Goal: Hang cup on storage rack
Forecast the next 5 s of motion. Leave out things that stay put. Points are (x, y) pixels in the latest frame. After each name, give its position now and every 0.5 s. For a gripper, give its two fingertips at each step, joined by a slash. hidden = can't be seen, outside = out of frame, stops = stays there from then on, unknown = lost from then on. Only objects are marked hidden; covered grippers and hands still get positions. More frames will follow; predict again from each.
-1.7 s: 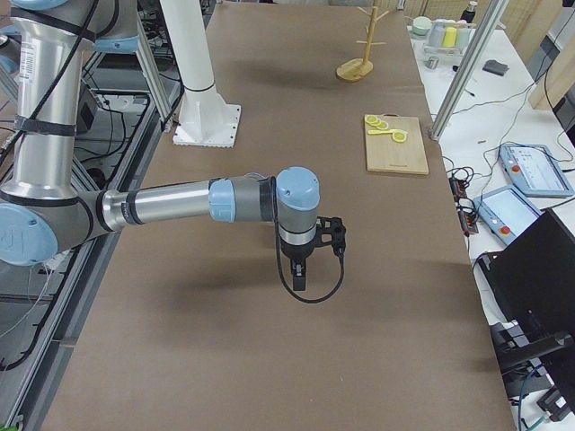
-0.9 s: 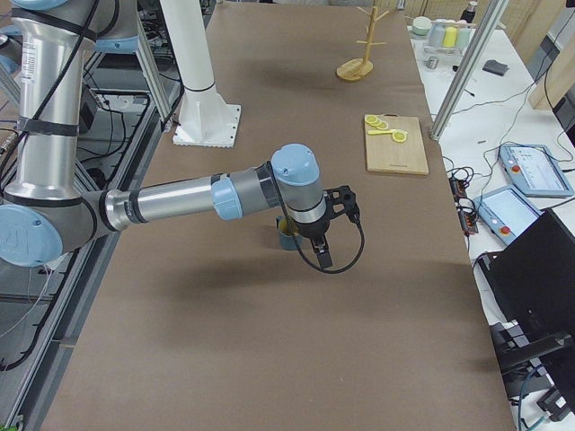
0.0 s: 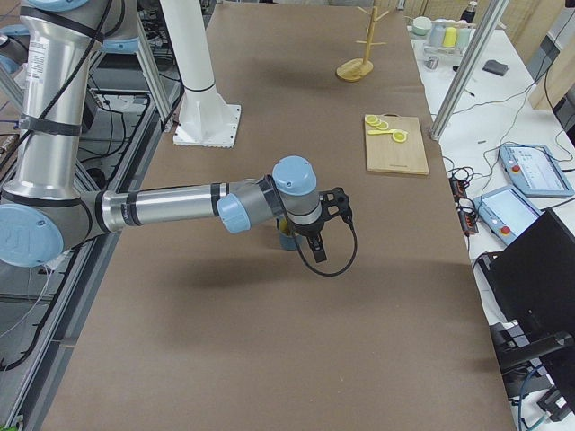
dark blue cup with yellow inside: (289, 233) (289, 233) (289, 233) (291, 232) (301, 223) (311, 214) (321, 204) (332, 175) (327, 154) (320, 135) (317, 126)
robot's right gripper: (311, 230)/(320, 257) (300, 222)/(310, 245) (293, 226)/(304, 248) (290, 231)/(300, 250) (295, 238)/(297, 242) (305, 230)/(305, 231) (322, 208)/(322, 210) (330, 178)/(329, 179) (326, 151)/(326, 152) (314, 132)/(313, 132) (309, 119)/(308, 119)

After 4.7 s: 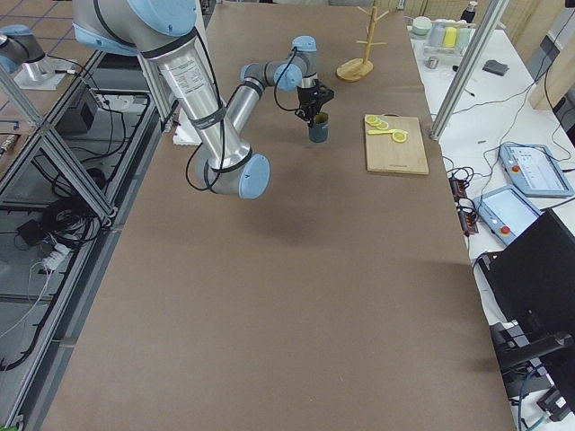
robot's left gripper: outside outside outside outside outside outside outside (334, 15)/(326, 18) (334, 41)/(325, 44) (333, 75)/(322, 80) (329, 96)/(318, 101)
robot's right gripper: (311, 127)/(310, 128) (308, 116)/(307, 117) (304, 116)/(302, 117) (311, 109)/(300, 116) (328, 112)/(316, 126) (346, 147)/(340, 165) (344, 200)/(345, 223) (322, 248)/(326, 276) (297, 286)/(300, 319) (297, 304)/(297, 339) (302, 307)/(300, 341)

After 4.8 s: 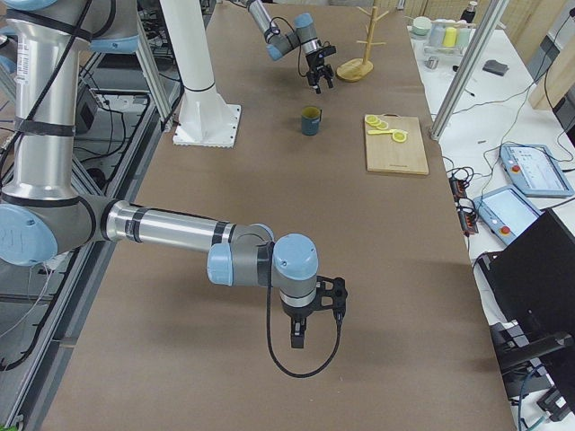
robot's left gripper: (331, 90)/(319, 95) (326, 103)/(315, 108) (326, 110)/(315, 114) (324, 114)/(313, 118) (323, 117)/(313, 121) (322, 118)/(315, 120) (321, 118)/(315, 120) (319, 119)/(313, 120) (317, 119)/(311, 121) stops

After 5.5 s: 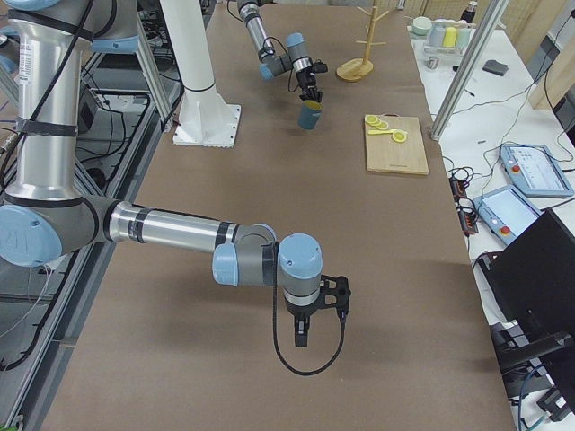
dark blue cup with yellow inside: (310, 115) (323, 105) (337, 89) (351, 69) (367, 49) (382, 29) (382, 26) (379, 26) stops
robot's left gripper: (318, 115)/(317, 116) (329, 106)/(329, 106) (335, 97)/(335, 97) (344, 82)/(344, 81) (357, 62)/(358, 61) (373, 44)/(373, 43) (375, 40)/(375, 39) (368, 38)/(369, 38) stops

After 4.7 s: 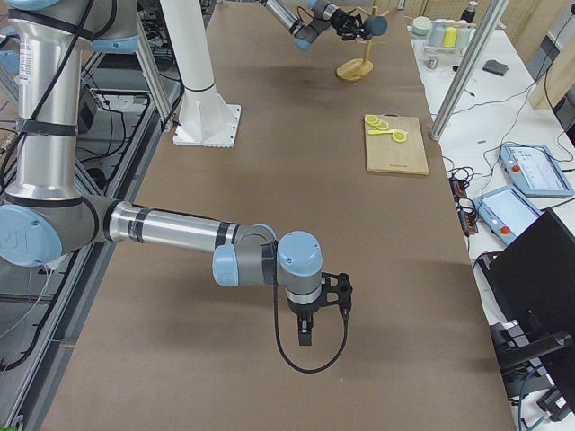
robot's left gripper: (365, 40)/(366, 40) (364, 41)/(364, 40) (364, 41)/(364, 41) (364, 41)/(364, 41) (363, 42)/(364, 41) (363, 41)/(363, 40) (362, 42)/(363, 40) (355, 47)/(366, 32) (353, 44)/(364, 27) (349, 35)/(361, 17) (345, 34)/(354, 14)

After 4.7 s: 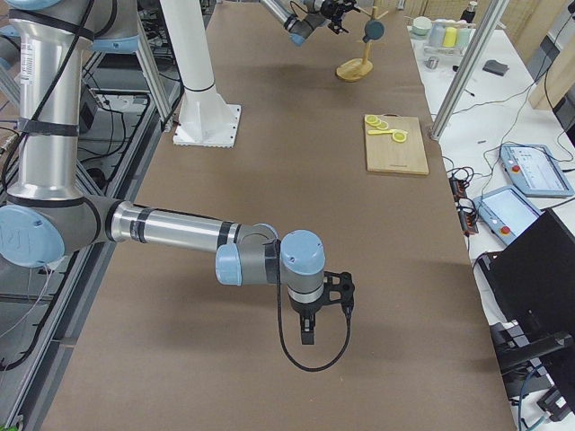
robot's left gripper: (348, 34)/(359, 15) (341, 38)/(349, 18) (330, 43)/(333, 26) (329, 41)/(325, 31) (330, 39)/(322, 39) (335, 34)/(325, 41) (346, 20)/(336, 33) (352, 3)/(343, 18) outside/(340, 7) outside/(338, 2) outside/(335, 3)

